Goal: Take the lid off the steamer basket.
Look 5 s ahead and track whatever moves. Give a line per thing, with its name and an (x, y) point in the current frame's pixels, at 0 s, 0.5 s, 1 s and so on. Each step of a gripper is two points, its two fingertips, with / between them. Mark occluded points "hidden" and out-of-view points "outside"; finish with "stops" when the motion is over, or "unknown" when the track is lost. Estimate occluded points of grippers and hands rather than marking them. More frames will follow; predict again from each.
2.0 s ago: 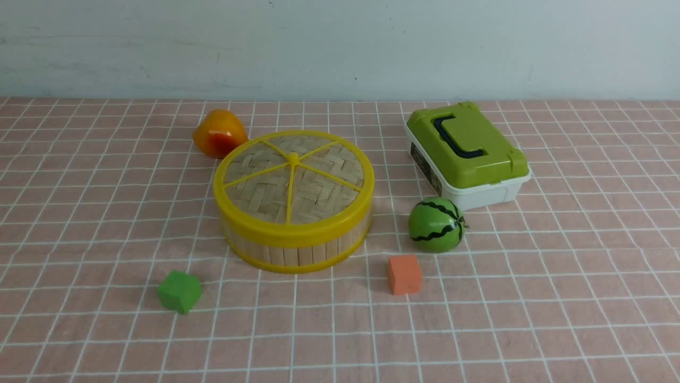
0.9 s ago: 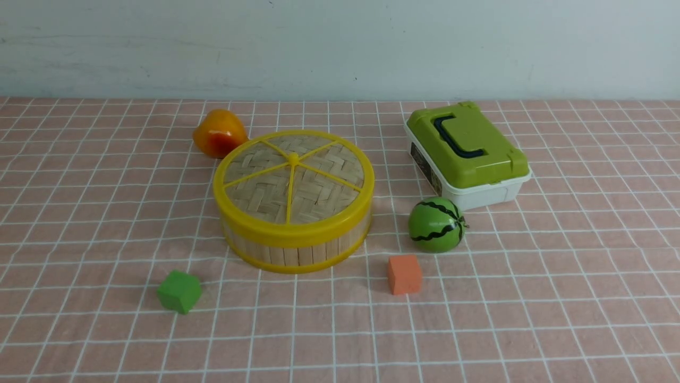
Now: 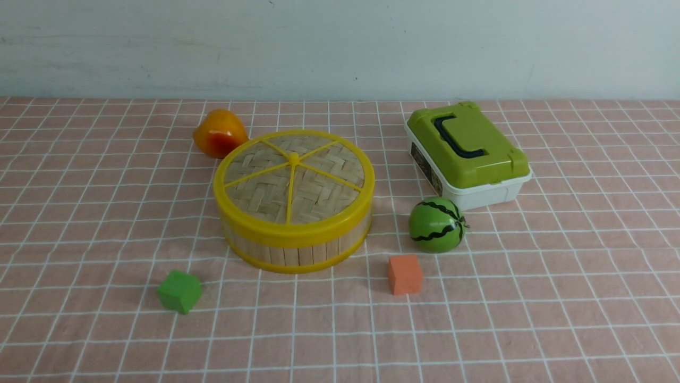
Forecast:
yellow-rimmed woven steamer lid: (294, 185) (294, 185) (294, 185) (294, 185) (294, 185) (294, 185) (294, 185) (294, 185) (294, 185) (286, 128) (155, 39)
robot's left gripper: outside outside outside (161, 161)/(161, 161) (266, 143)/(273, 144) (276, 146)/(308, 153) (284, 150)/(312, 157) (288, 154)/(307, 158) (291, 161)/(300, 162) (280, 93)/(290, 94) outside

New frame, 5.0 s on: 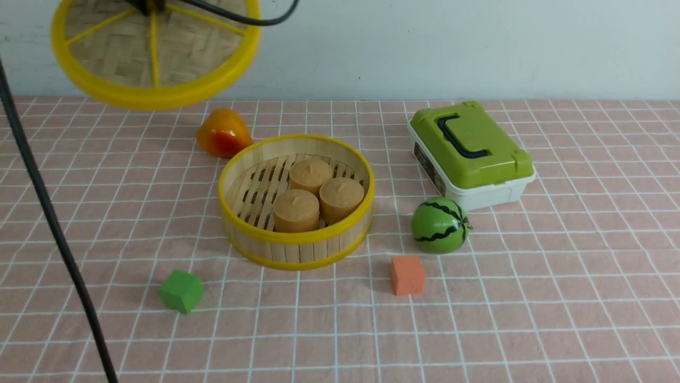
yellow-rimmed woven steamer lid: (155, 39) (130, 154) (140, 210) stops
robot's left gripper: outside (104, 145)/(115, 144) (128, 188)/(142, 185) (126, 144)/(147, 140) (108, 19)/(108, 19) (99, 195)/(99, 195) (17, 270)/(17, 270) outside outside outside outside

